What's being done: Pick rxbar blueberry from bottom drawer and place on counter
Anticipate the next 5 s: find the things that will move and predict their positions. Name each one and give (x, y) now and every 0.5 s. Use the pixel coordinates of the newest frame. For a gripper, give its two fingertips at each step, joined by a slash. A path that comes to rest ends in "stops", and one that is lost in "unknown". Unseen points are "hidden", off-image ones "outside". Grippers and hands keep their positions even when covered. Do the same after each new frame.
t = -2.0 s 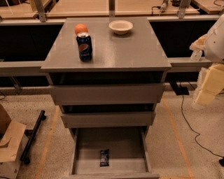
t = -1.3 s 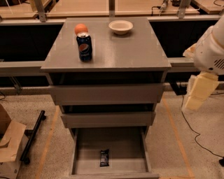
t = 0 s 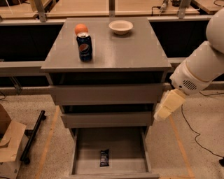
robot gripper: (158, 119)/(156, 115) (141, 125)/(141, 121) (138, 126)/(139, 123) (133, 127)/(134, 123) (121, 129)/(123, 126) (109, 133)/(113, 129) (98, 137)/(103, 132) (99, 139)/(106, 133) (99, 143)/(110, 137) (97, 147)/(116, 139) (96, 149)/(123, 144)

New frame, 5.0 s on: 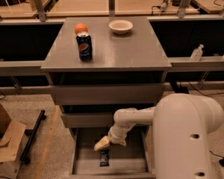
robot gripper: (96, 149)/(123, 144) (94, 150)/(122, 146) (93, 150)/(121, 147) (91, 150)/(119, 148) (90, 149)/(117, 147) (91, 147)/(118, 147) (92, 147)/(119, 146) (92, 149)/(117, 148) (93, 151)/(118, 150) (94, 151)/(119, 152) (93, 152)/(118, 154)

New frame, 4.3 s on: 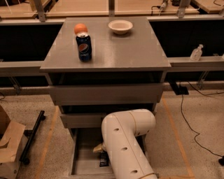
robot gripper: (94, 151)/(119, 152) (93, 152)/(118, 153) (93, 152)/(118, 154) (93, 152)/(118, 155) (94, 154)/(117, 157) (99, 156)/(114, 157) (102, 157)/(113, 159) (103, 157)/(112, 159) (101, 157)/(111, 159) (100, 156)/(109, 158) (99, 154)/(107, 157)

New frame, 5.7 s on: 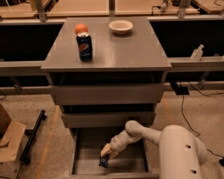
dark blue RXBAR snack bar: (104, 157) (112, 152) (114, 150) (113, 150) (112, 148) (108, 145) (101, 140) (103, 135) (109, 114) (118, 85) (122, 70)
robot gripper: (101, 155)/(110, 158) (109, 150)/(117, 153) (110, 148)/(119, 151) (109, 148)/(118, 150) (108, 145)/(116, 147) (104, 142)/(114, 143) (97, 136)/(108, 136) (99, 132)/(110, 133) (105, 111)/(116, 112) (114, 82)/(125, 83) (119, 67)/(130, 69)

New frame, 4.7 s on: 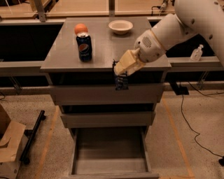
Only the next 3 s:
dark blue RXBAR snack bar: (120, 75) (123, 67) (126, 59) (130, 50) (136, 38) (136, 37) (131, 46)
robot gripper: (117, 72)/(128, 74) (120, 64)/(131, 66) (123, 56)/(133, 59) (127, 47)/(137, 50) (133, 35)/(144, 38) (133, 31)/(144, 34) (129, 29)/(142, 33)

